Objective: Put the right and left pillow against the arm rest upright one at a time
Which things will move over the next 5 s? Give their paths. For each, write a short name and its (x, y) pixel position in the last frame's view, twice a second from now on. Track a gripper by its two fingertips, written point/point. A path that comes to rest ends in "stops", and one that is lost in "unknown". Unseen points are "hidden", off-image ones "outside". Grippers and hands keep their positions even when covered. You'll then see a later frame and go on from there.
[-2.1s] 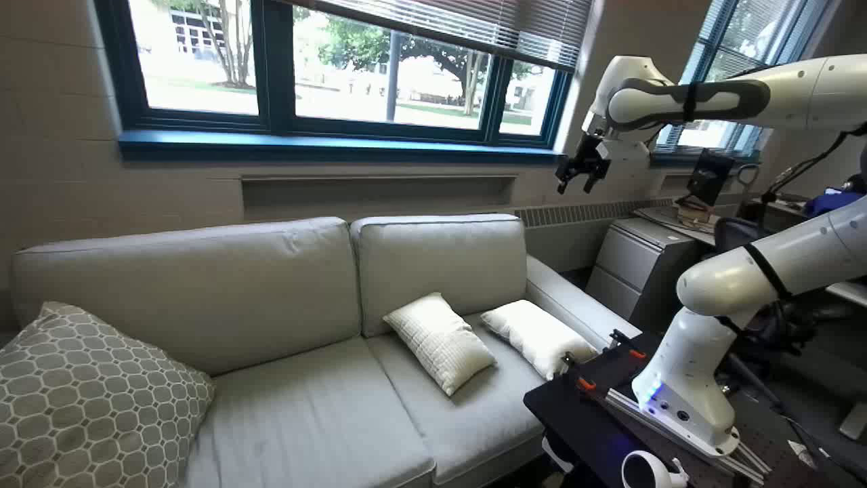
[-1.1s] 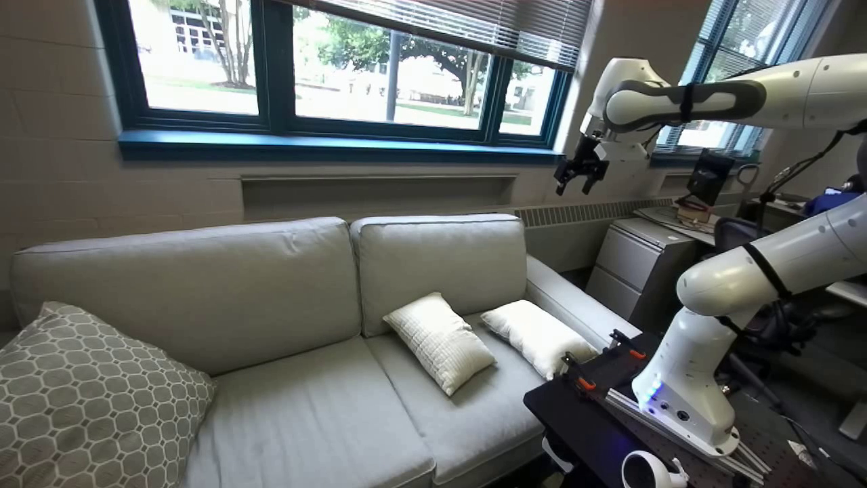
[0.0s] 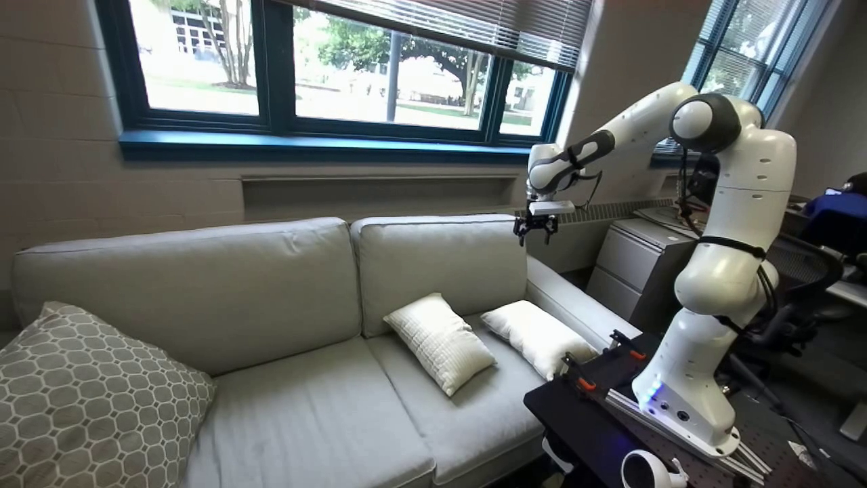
gripper: (547, 242)/(523, 244) (546, 238)/(523, 240) (544, 241)/(521, 244) (526, 263)/(505, 264) (526, 286)/(504, 284) (525, 286)/(503, 283) (513, 293)/(491, 291) (515, 308)/(494, 309) (515, 308)/(494, 308) (517, 323)/(497, 324) (529, 330)/(510, 332)

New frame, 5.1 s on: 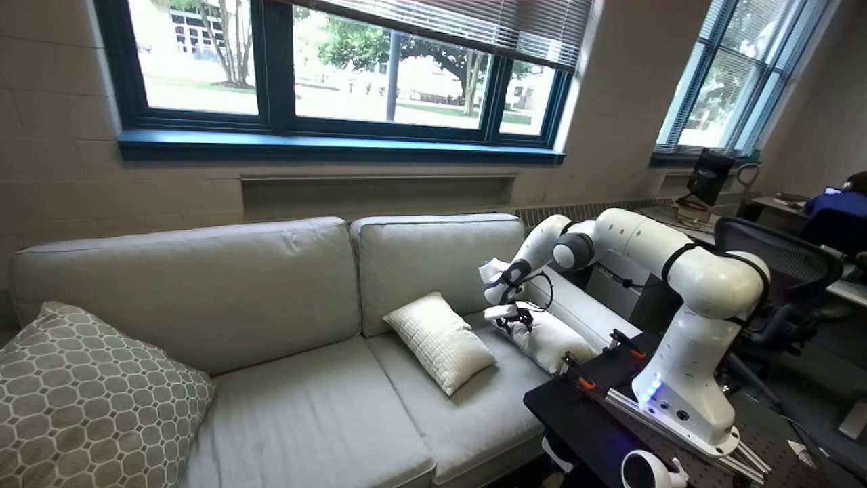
plain white pillow: (543, 339) (549, 337) (553, 334) (551, 328) (541, 320) (500, 314) (505, 310) (531, 311) (552, 312) stops
gripper: (530, 329)/(512, 331) (535, 320)/(520, 322) (537, 314)/(533, 315) (547, 306)/(545, 306) (529, 295)/(528, 294) (502, 284)/(500, 283) (511, 288)/(510, 287) (543, 294)/(541, 293) (567, 292)/(566, 291) (558, 296)/(557, 296) (567, 298)/(565, 298)

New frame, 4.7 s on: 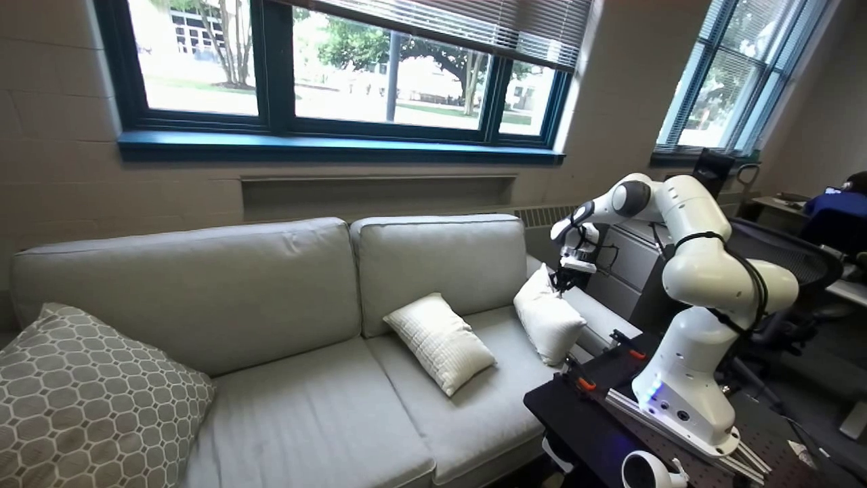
plain white pillow: (547, 314) (559, 316) (555, 316) (550, 315) (565, 314) stops
gripper: (560, 297)/(558, 297) (575, 299)/(574, 299) (569, 296)/(568, 296) (559, 292)/(557, 292) (575, 290)/(574, 290) (585, 290)/(584, 290) (590, 288)/(578, 289) (591, 282)/(572, 283) (586, 270)/(567, 267) (556, 268)/(538, 264) (533, 282)/(514, 278)

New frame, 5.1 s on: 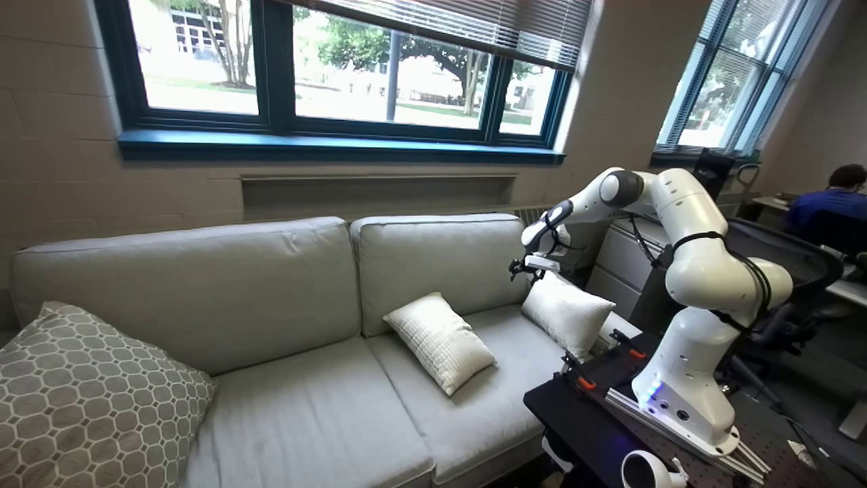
gripper: (532, 284)/(513, 280) (533, 286)/(514, 282) (519, 289)/(500, 285) (506, 302)/(488, 297) (507, 307)/(489, 302) (474, 305)/(458, 294) (448, 302)/(434, 286) (443, 297)/(431, 279) (442, 298)/(430, 278) (447, 310)/(434, 293) (458, 322)/(439, 311)

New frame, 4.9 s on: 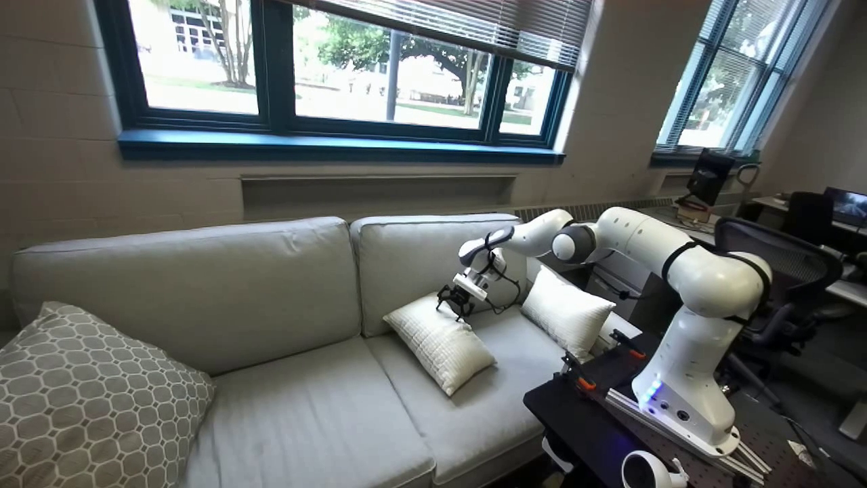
gripper: (456, 321)/(438, 309) (470, 328)/(449, 324) (465, 333)/(453, 331) (460, 332)/(460, 332) (457, 329)/(456, 329) (462, 332)/(452, 329) (474, 332)/(453, 330) (474, 335)/(453, 333) (470, 337)/(455, 335) (455, 331)/(452, 330) (452, 326)/(450, 325)

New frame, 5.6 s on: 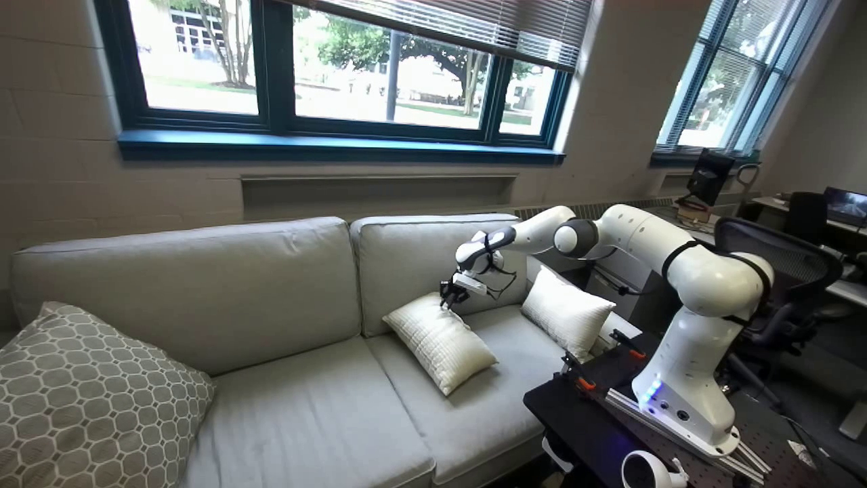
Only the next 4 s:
textured cream pillow: (439, 342) (439, 342) (439, 342) (432, 343) (426, 344) (420, 344) (417, 344) (420, 344) (424, 344)
gripper: (448, 307)/(442, 305) (453, 304)/(441, 300) (477, 312)/(458, 308) (457, 323)/(439, 317) (446, 326)/(431, 315) (436, 329)/(428, 321) (433, 328)/(432, 327) (438, 332)/(429, 322) (443, 333)/(428, 320)

